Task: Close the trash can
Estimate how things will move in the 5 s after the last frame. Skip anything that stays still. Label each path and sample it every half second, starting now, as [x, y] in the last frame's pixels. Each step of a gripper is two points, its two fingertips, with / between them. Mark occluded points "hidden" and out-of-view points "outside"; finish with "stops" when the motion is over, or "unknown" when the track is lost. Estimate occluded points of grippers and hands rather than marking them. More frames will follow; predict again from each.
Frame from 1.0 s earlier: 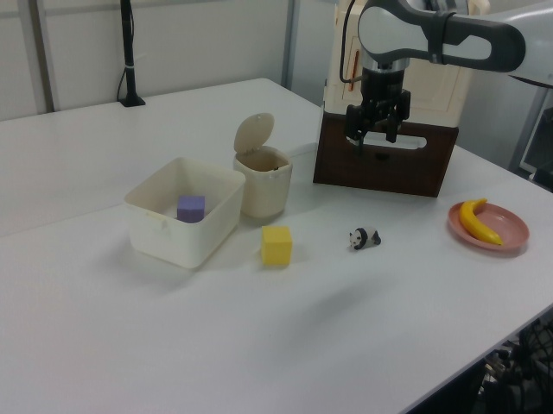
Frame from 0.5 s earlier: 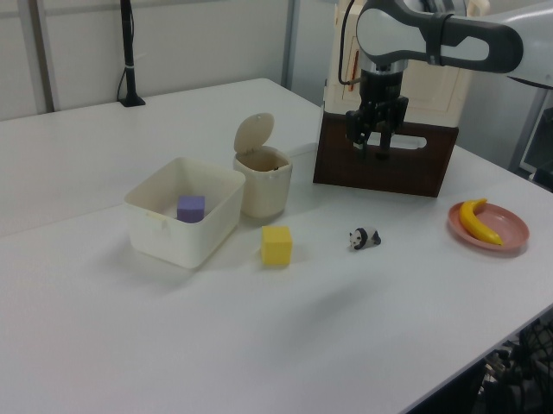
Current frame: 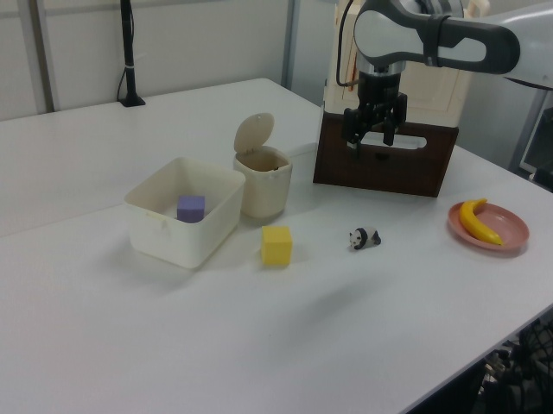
cream trash can lid: [254, 133] [254, 133] [254, 133] [254, 133] [254, 133] [254, 133] [254, 133] [255, 134] [259, 140] [259, 150] [261, 158]
gripper: [387, 144]/[355, 157] [379, 152]/[357, 161] [358, 162]/[358, 162] [328, 138]/[328, 138] [294, 112]/[294, 112] [275, 94]/[274, 94] [263, 105]/[262, 105] [263, 107]/[263, 107] [270, 124]/[269, 124] [278, 141]/[278, 141] [275, 158]/[275, 159]

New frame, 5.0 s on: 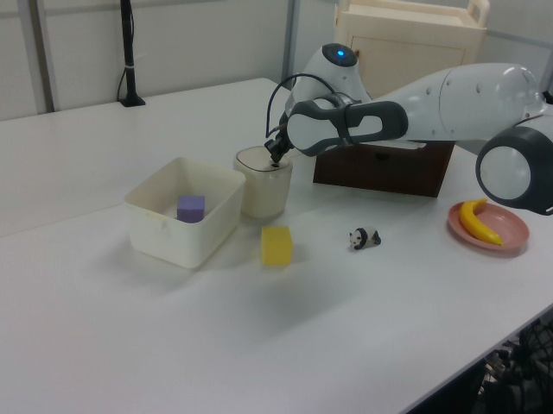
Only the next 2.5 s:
gripper: [275, 158]/[275, 159] [282, 162]/[281, 162] [281, 150]/[281, 150] [313, 143]/[313, 143] [354, 141]/[346, 144] [371, 137]/[342, 148]

